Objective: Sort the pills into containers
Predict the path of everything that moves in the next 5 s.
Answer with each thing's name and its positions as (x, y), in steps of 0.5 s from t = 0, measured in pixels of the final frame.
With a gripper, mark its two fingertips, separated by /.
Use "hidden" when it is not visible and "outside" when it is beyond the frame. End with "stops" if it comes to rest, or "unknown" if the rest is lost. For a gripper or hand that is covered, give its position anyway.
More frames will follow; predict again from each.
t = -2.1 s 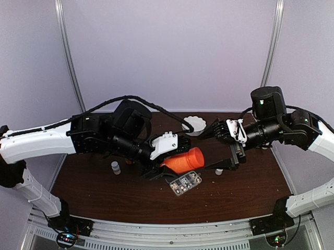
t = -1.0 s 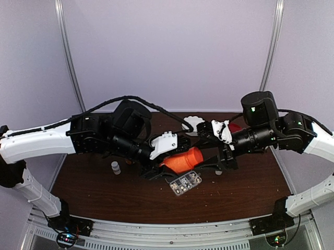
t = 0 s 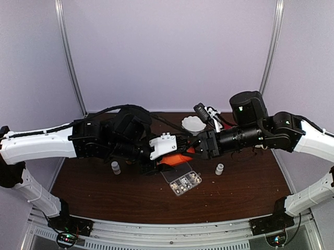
orange pill bottle: (177, 156) (190, 152) (202, 149) (209, 148) (216, 146) (219, 145) stops
small white pill bottle: (219, 170) (219, 170) (219, 170) (219, 170) (219, 170) (219, 170) (219, 170) (219, 170) (219, 170) (220, 170) (209, 162)
white bottle cap: (221, 166) (221, 166) (221, 166) (221, 166) (221, 166) (221, 166) (221, 166) (221, 166) (221, 166) hidden (211, 158)
robot's left gripper: (170, 151)/(173, 167) (171, 150)/(174, 167) (161, 136)/(172, 163) (149, 133)/(165, 154) (151, 137)/(168, 157) (155, 140)/(171, 160) (155, 142)/(172, 160) stops
robot's right gripper: (183, 150)/(190, 150) (184, 148)/(192, 149) (210, 141)/(220, 139) (221, 142)/(231, 138) (216, 143)/(228, 138) (218, 133)/(237, 127) (223, 152)/(239, 147) (217, 162)/(228, 159) (216, 166)/(224, 164) (218, 167)/(223, 165) (208, 159)/(213, 157)

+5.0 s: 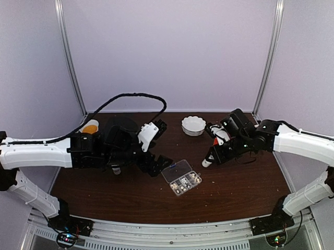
small white pill bottle: (208, 161) (183, 148) (167, 151) (166, 153) (165, 153) (164, 153) (164, 152) (162, 151) (161, 156) (161, 160) (162, 160)
white bottle cap: (211, 158) (190, 145) (174, 149) (173, 150) (172, 151) (171, 151) (171, 150) (170, 149) (168, 154) (169, 158) (170, 158)
robot's left gripper: (155, 145)/(172, 161) (154, 138)/(163, 164) (157, 139)/(162, 163) (162, 149)/(165, 162) (162, 147)/(165, 164) (162, 147)/(165, 161) (163, 148)/(165, 158) (163, 146)/(165, 156) (157, 153)/(159, 163) (160, 156)/(161, 167) (160, 157)/(162, 168)
robot's right gripper: (207, 159)/(211, 157) (188, 144)/(190, 142) (172, 148)/(174, 145) (171, 150)/(172, 147) (170, 150)/(172, 147) (169, 151)/(171, 148) (169, 151)/(171, 147) (169, 158)/(172, 141) (174, 158)/(176, 142) (170, 160)/(171, 154) (170, 161)/(170, 157)

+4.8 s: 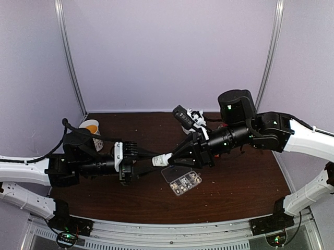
small white pill bottle: (162, 160) (162, 159) (166, 163) (170, 166) (167, 160) (163, 154) (161, 152) (160, 152) (160, 151) (160, 151) (162, 155)
white bottle cap: (170, 159) (170, 158) (174, 161) (178, 165) (175, 159) (171, 152) (168, 150) (168, 150) (168, 149) (168, 149) (169, 153)
robot's left gripper: (160, 156)/(161, 167) (161, 155)/(162, 165) (167, 161)/(166, 168) (169, 164)/(167, 171) (166, 158)/(164, 166) (161, 149)/(161, 159) (159, 147)/(159, 157) (159, 148)/(159, 158) (159, 148)/(159, 158) (158, 148)/(158, 158) (159, 155)/(159, 164)
robot's right gripper: (169, 161)/(170, 155) (170, 161)/(170, 156) (178, 166)/(175, 158) (184, 171)/(178, 156) (196, 164)/(195, 142) (170, 153)/(173, 147) (167, 152)/(174, 149) (168, 152)/(171, 151) (168, 153)/(170, 151) (169, 154)/(168, 145) (173, 159)/(170, 152)

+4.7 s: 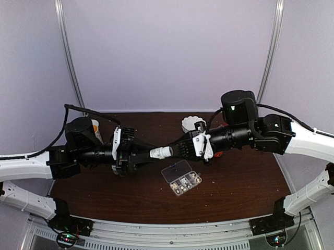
small white pill bottle: (160, 153) (162, 155) (165, 157) (169, 158) (171, 161) (169, 162) (169, 163) (166, 169) (168, 168) (175, 175) (178, 176)
white bottle cap: (168, 152) (170, 154) (173, 156) (177, 158) (179, 161) (178, 162) (180, 152) (182, 141) (198, 130) (203, 146) (202, 155)
robot's left gripper: (158, 149)/(158, 159) (159, 154)/(159, 163) (161, 154)/(161, 163) (166, 155)/(166, 164) (169, 160)/(169, 168) (167, 160)/(167, 169) (167, 159)/(166, 168) (164, 167)/(163, 175) (165, 166)/(166, 173) (173, 175)/(174, 181) (175, 177)/(177, 182)
robot's right gripper: (170, 155)/(168, 146) (173, 157)/(171, 151) (175, 156)/(173, 151) (180, 157)/(177, 151) (182, 161)/(178, 155) (180, 160)/(177, 155) (182, 153)/(179, 148) (184, 142)/(181, 137) (198, 131)/(201, 124) (202, 150)/(206, 146) (204, 156)/(208, 152)

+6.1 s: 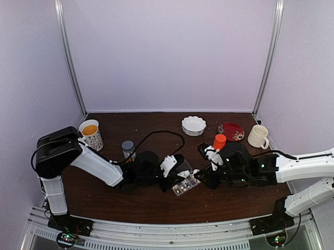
white bottle cap: (197, 172) (192, 176) (189, 175) (186, 174) (185, 173) (185, 171) hidden hidden hidden hidden hidden
robot's right gripper: (196, 175)/(199, 172) (192, 177)/(195, 175) (188, 175)/(191, 174) (186, 176)/(190, 175) (185, 175)/(188, 174) (185, 174)/(188, 173) (185, 171)/(188, 171) (184, 172)/(188, 171) (184, 173)/(187, 173) (183, 173)/(187, 172) (185, 169)/(189, 168)

